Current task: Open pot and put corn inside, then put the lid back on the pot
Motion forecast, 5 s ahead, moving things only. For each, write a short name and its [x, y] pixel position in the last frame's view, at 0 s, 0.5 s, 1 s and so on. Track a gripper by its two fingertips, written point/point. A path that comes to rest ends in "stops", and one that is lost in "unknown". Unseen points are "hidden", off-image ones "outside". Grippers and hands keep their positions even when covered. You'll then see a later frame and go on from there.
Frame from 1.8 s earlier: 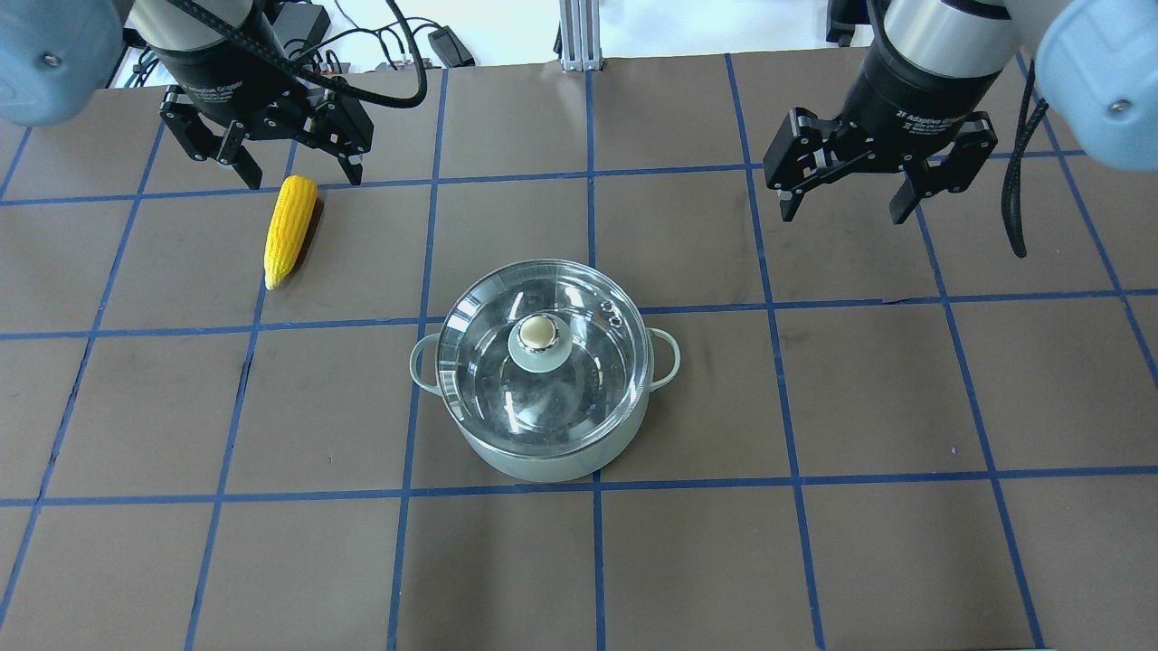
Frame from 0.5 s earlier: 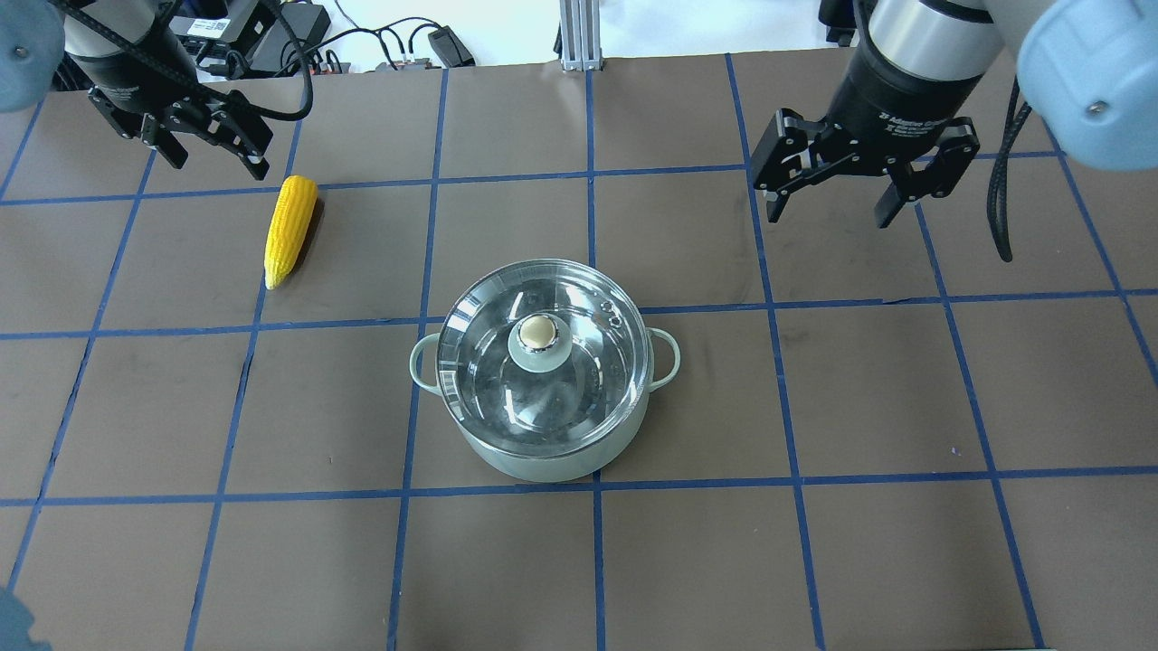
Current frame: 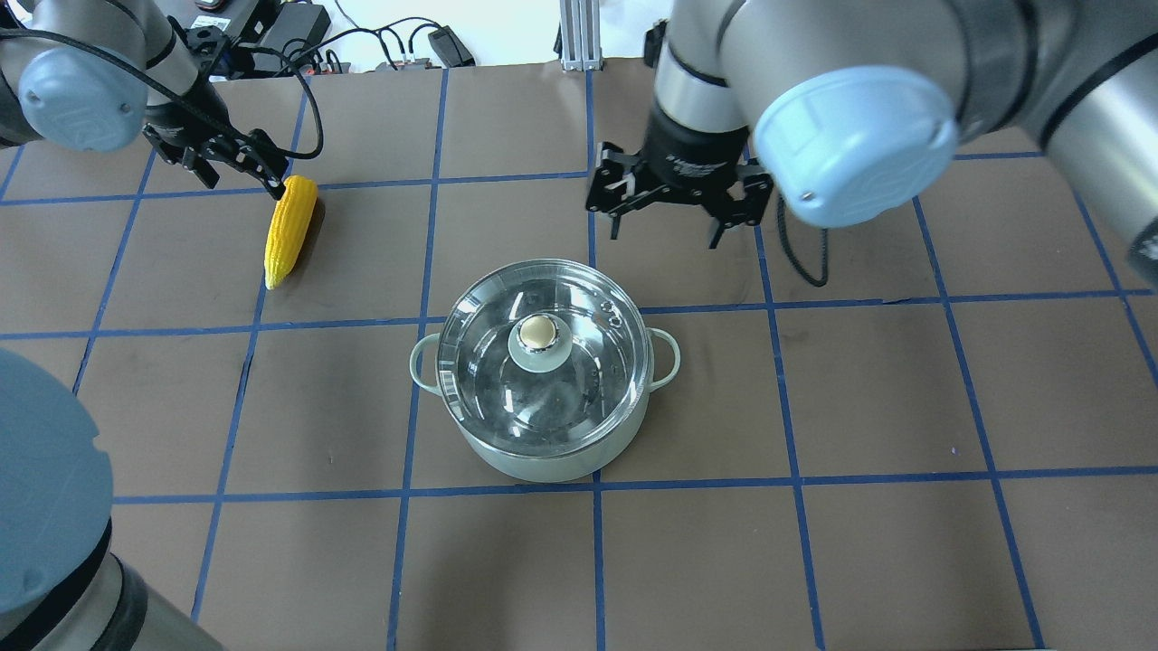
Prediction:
yellow corn cob: [289, 230] [289, 230] [289, 230] [288, 229] [270, 221] [256, 215] [264, 210] [271, 206] [350, 215] [447, 284] [483, 314]
glass pot lid with knob: [543, 356] [543, 356] [543, 356] [543, 356] [543, 356] [544, 354] [553, 341] [563, 327] [730, 286] [827, 300] [829, 301]
robot's left gripper: [217, 183]/[278, 193] [249, 199]/[303, 210] [260, 203]/[311, 218] [270, 212]/[312, 224] [277, 218]/[302, 223] [245, 199]/[273, 205] [227, 189]/[251, 191] [270, 185]/[298, 185] [343, 197]/[372, 195] [436, 265]/[464, 262] [492, 314]/[520, 312]
robot's right gripper: [632, 231]/[724, 240] [502, 289]/[587, 297] [478, 314]/[562, 318] [503, 320]/[580, 318] [512, 330]/[580, 329] [515, 334]/[566, 334] [518, 330]/[561, 330] [543, 295]/[589, 296] [700, 248]/[754, 250] [806, 258]/[866, 260] [814, 262]/[874, 264]

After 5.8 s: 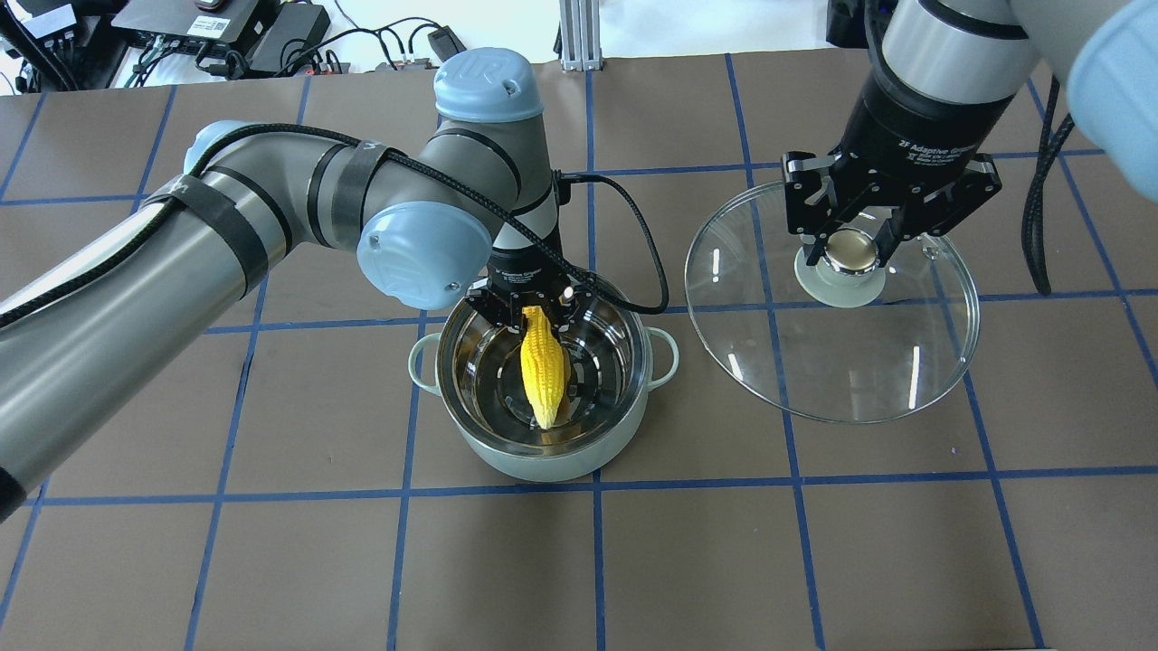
glass pot lid with knob: [832, 302] [832, 302] [832, 302] [829, 303] [827, 303] [762, 314] [615, 337] [532, 354] stops
robot's left gripper: [529, 341]/[555, 340] [528, 343]/[558, 341] [491, 336]/[567, 333] [411, 266]/[494, 261] [302, 200]/[389, 201] [284, 188]/[372, 191] [281, 186]/[370, 189] [278, 187]/[368, 190] [275, 185]/[366, 188] [265, 179]/[358, 182] [253, 185]/[346, 187]
robot's right gripper: [811, 260]/[871, 262] [812, 261]/[871, 262] [811, 261]/[871, 263] [812, 261]/[872, 263] [811, 261]/[871, 262] [778, 268]/[837, 270] [580, 303]/[630, 307] [508, 322]/[552, 328] [509, 323]/[552, 329] [515, 328]/[558, 334] [516, 331]/[559, 337]

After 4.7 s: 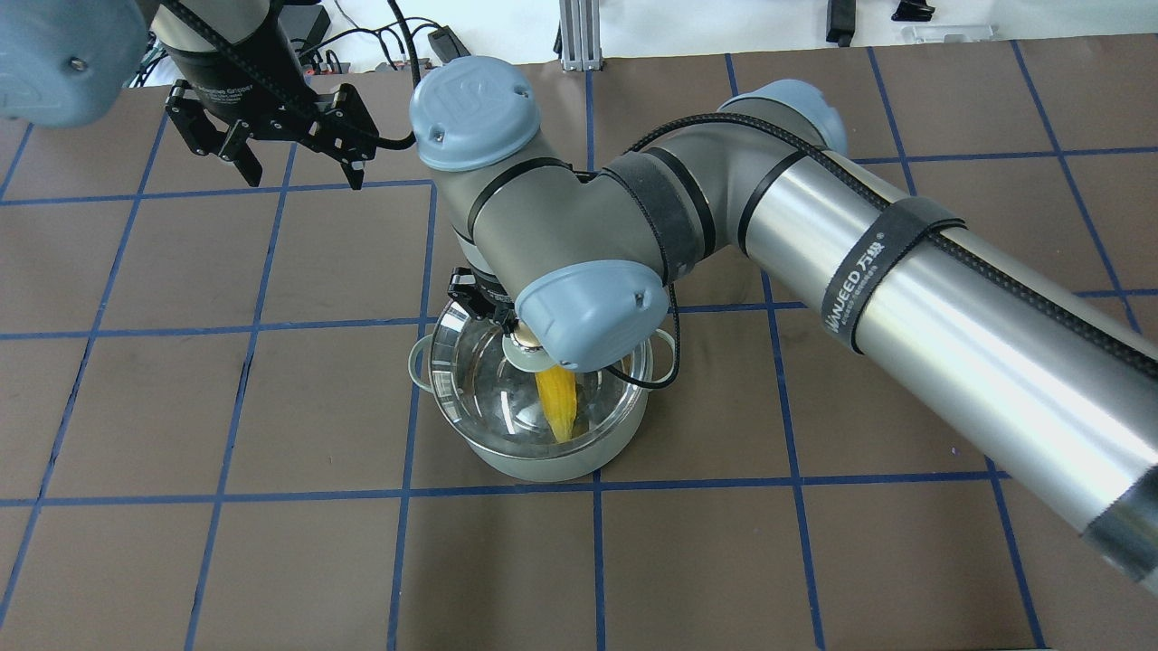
robot's left gripper: [263, 180]/[356, 182] [241, 186]/[334, 187] [230, 186]/[323, 188] stops

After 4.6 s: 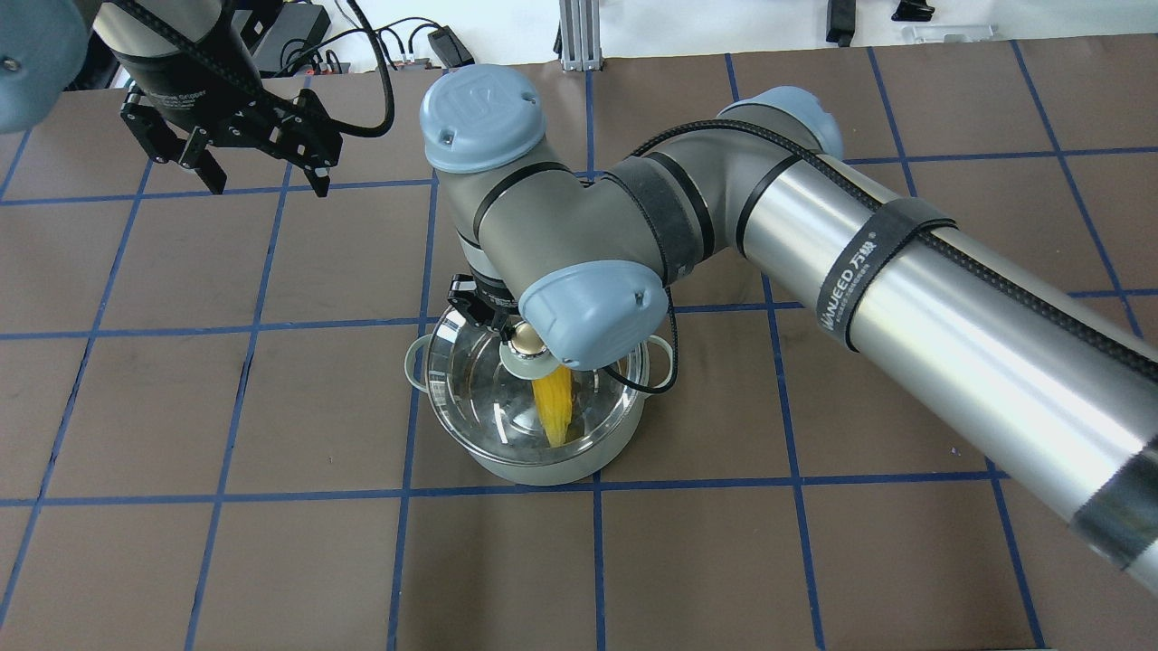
robot's right gripper: [513, 338]/[555, 343] [514, 338]/[556, 344] [514, 336]/[558, 342] [497, 329]/[575, 341] [505, 337]/[563, 346] [514, 337]/[556, 344] [514, 336]/[556, 342] [516, 337]/[557, 343] [511, 335]/[563, 342] [503, 316]/[583, 328] [600, 267]/[692, 280]

